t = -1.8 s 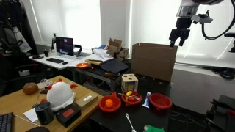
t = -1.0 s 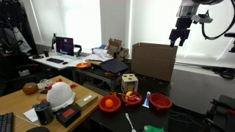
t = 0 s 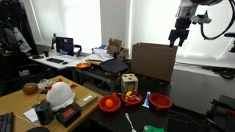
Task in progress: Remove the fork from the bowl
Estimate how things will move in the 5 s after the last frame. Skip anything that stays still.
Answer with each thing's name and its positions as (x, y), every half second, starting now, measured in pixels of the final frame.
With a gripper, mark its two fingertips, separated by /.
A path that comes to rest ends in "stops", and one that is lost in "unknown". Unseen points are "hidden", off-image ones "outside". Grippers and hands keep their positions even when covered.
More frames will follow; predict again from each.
gripper: (179, 46)/(171, 47) (166, 47)/(160, 49) (156, 54)/(151, 57) (149, 62)/(147, 65) (145, 66)/(144, 70) (142, 71)/(142, 76) (137, 79)/(137, 85) (135, 85)/(135, 91) (136, 89)/(136, 95) (137, 92)/(136, 98) (134, 92)/(133, 99)

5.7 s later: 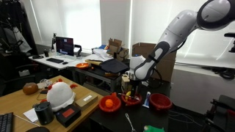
silver fork: (130, 96) (130, 96) (130, 96) (130, 93) (134, 91) (141, 93) (146, 98) (146, 106) (143, 107) (140, 105) (144, 109)
gripper: (134, 92)/(133, 99) (134, 94)/(133, 100) (133, 96)/(133, 98) (133, 94)/(133, 94) (137, 92)/(137, 92) (144, 92)/(144, 93) (150, 97)/(150, 97) (150, 105)/(151, 105) (147, 106)/(147, 106) (144, 105)/(144, 105) (146, 110)/(146, 110)

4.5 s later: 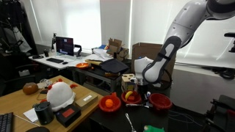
silver fork: (140, 105) (144, 108) (149, 112) (150, 114) (151, 116) (151, 118) (149, 120) (148, 124) stops
gripper: (144, 104)/(144, 105) (146, 110)/(146, 110) (152, 112)/(152, 113) (156, 114)/(156, 115) (156, 116)/(157, 116) (156, 118)/(156, 118) (152, 118)/(153, 118) (148, 113)/(150, 117) (144, 105)/(147, 111) (144, 92)/(146, 98) (146, 79)/(147, 85)

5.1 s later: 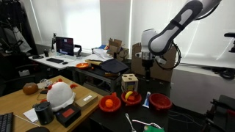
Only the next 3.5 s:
gripper: (146, 77)/(147, 83) (149, 66)/(148, 71) (151, 56)/(148, 61) (154, 48)/(150, 53) (155, 42)/(150, 45) (156, 40)/(150, 43) (156, 40)/(151, 42) unknown

